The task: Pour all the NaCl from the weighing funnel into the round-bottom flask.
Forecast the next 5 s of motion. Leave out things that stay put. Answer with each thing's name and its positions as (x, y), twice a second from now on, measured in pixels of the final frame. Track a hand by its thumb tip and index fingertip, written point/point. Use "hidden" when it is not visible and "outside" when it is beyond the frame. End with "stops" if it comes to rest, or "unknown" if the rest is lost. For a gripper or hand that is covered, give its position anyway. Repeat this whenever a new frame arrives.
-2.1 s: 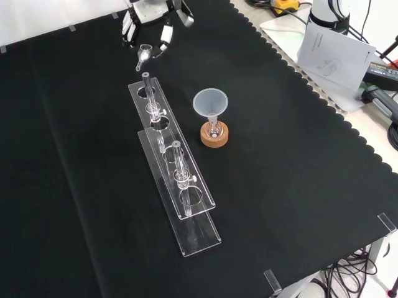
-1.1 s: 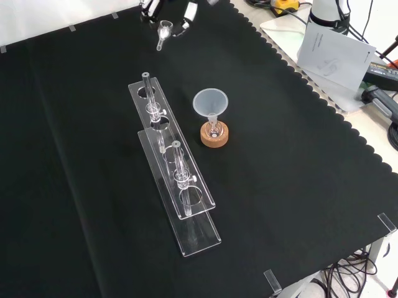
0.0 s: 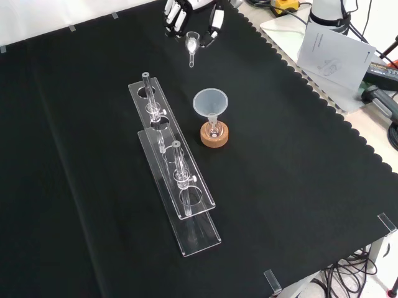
clear glass weighing funnel: (192, 47) (198, 53) (202, 59) (204, 63) (204, 66) (204, 66) (205, 66) (205, 66) (207, 67) stops
five-fingered robot hand: (203, 46)/(180, 39) (207, 52)/(185, 45) (211, 56)/(189, 51) (212, 60)/(190, 56) (213, 63)/(190, 60) (213, 63)/(191, 61) (214, 63)/(192, 61) (215, 63)/(192, 61) (216, 64)/(193, 63) stops

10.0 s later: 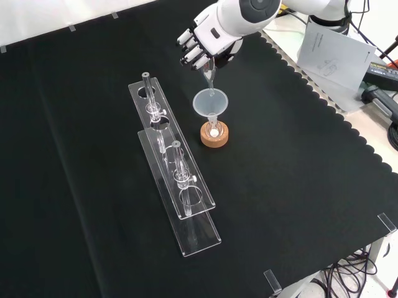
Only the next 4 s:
clear glass weighing funnel: (209, 72) (210, 74) (209, 74) (210, 75) (208, 71) (205, 65) (203, 62) (200, 58) (197, 55)
five-fingered robot hand: (218, 67)/(193, 70) (219, 68)/(194, 71) (219, 68)/(194, 71) (220, 69)/(195, 72) (218, 66)/(193, 67) (215, 62)/(190, 61) (212, 59)/(188, 57) (209, 55)/(185, 52) (206, 53)/(183, 49)

